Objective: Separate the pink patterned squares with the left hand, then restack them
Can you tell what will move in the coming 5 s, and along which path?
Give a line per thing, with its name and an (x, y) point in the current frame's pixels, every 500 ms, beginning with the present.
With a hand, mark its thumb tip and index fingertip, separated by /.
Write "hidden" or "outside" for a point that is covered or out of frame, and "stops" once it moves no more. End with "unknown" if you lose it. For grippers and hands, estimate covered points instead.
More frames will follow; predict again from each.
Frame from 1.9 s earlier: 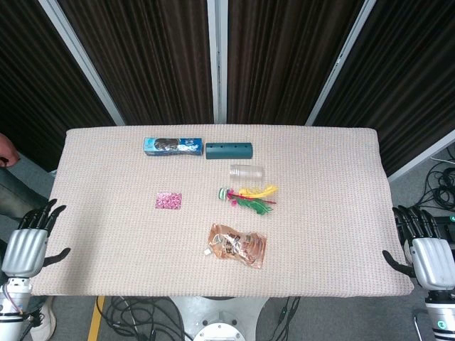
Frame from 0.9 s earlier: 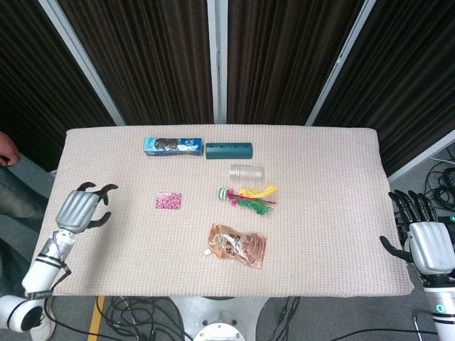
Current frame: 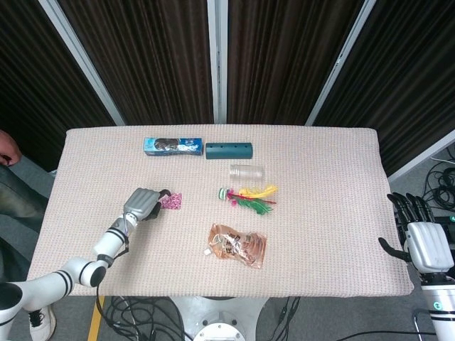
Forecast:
pink patterned card: (168, 201) (169, 202) (173, 220) stops
pink patterned card: (168, 201) (169, 202) (169, 203) (169, 203) (169, 203) (169, 203) (169, 203) (166, 203) (148, 204) (136, 205) (136, 205)
left robot hand: (159, 205)/(170, 195) (161, 208)/(171, 199) (164, 224)/(175, 217) (160, 219)/(171, 208) (162, 217)/(172, 209) (163, 221)/(173, 214) (164, 215)/(173, 205) (164, 213)/(172, 202) (147, 215)/(155, 205) (137, 215)/(146, 204) (151, 212)/(159, 192)

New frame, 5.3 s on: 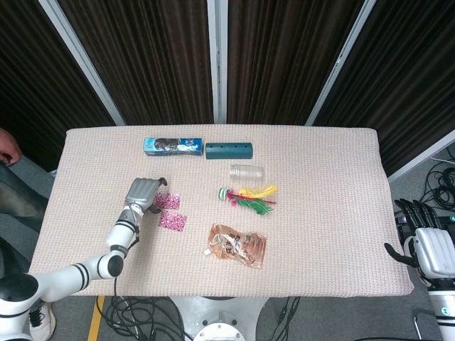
pink patterned card: (167, 201) (167, 201) (167, 201) (167, 201) (167, 201) (169, 201) (171, 209) (172, 217) stops
left robot hand: (160, 211)/(166, 185) (164, 212)/(170, 187) (167, 212)/(170, 190) (167, 212)/(171, 191) (167, 212)/(170, 193) (168, 211)/(171, 193) (169, 219)/(172, 201) (170, 227)/(173, 208) (172, 230)/(175, 212) (171, 229)/(174, 208) (156, 220)/(159, 197)

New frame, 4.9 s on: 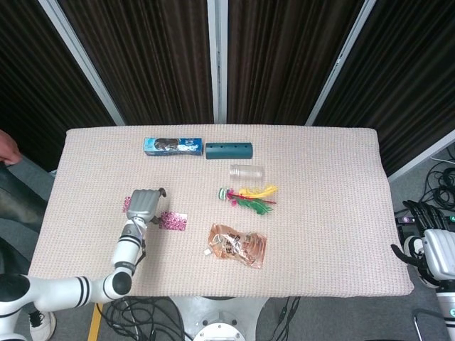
pink patterned card: (136, 205) (136, 205) (136, 205) (137, 206) (138, 207) (154, 210) (167, 218) (174, 221) stops
left robot hand: (161, 220)/(165, 196) (136, 220)/(137, 198) (137, 218)/(137, 197) (138, 216)/(138, 197) (139, 215)/(139, 199) (151, 218)/(152, 203) (164, 227)/(166, 210) (171, 230)/(174, 213) (171, 230)/(174, 213) (172, 230)/(173, 211) (158, 219)/(158, 195)

